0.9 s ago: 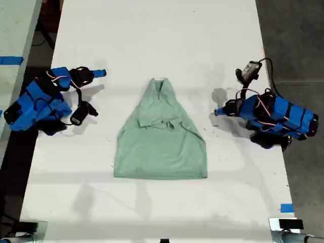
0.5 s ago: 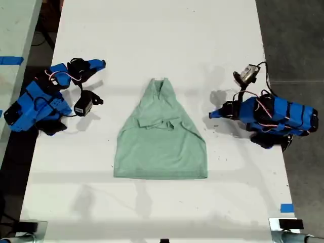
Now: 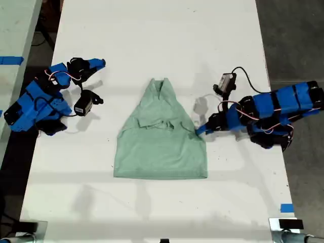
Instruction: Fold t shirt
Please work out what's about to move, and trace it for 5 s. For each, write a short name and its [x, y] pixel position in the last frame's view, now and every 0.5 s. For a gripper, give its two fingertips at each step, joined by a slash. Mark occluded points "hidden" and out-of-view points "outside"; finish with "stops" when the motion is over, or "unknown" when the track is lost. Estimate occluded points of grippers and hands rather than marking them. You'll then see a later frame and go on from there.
light green t-shirt: [160, 138] [161, 138] [161, 137] [159, 137] [154, 136] stops
robot's left gripper: [106, 64]/[106, 64] [106, 64]/[106, 64] [106, 64]/[106, 64] [106, 63]/[106, 63] [106, 63]/[106, 63] [106, 63]/[106, 63] [106, 63]/[106, 63] [106, 65]/[106, 65] [111, 75]/[111, 75] stops
robot's right gripper: [206, 131]/[200, 131] [211, 144]/[202, 143] [201, 149]/[200, 148] [191, 136]/[190, 136] [159, 143]/[156, 144] [178, 129]/[175, 130] [213, 118]/[213, 118] [218, 114]/[217, 114] [219, 115]/[218, 115] stops

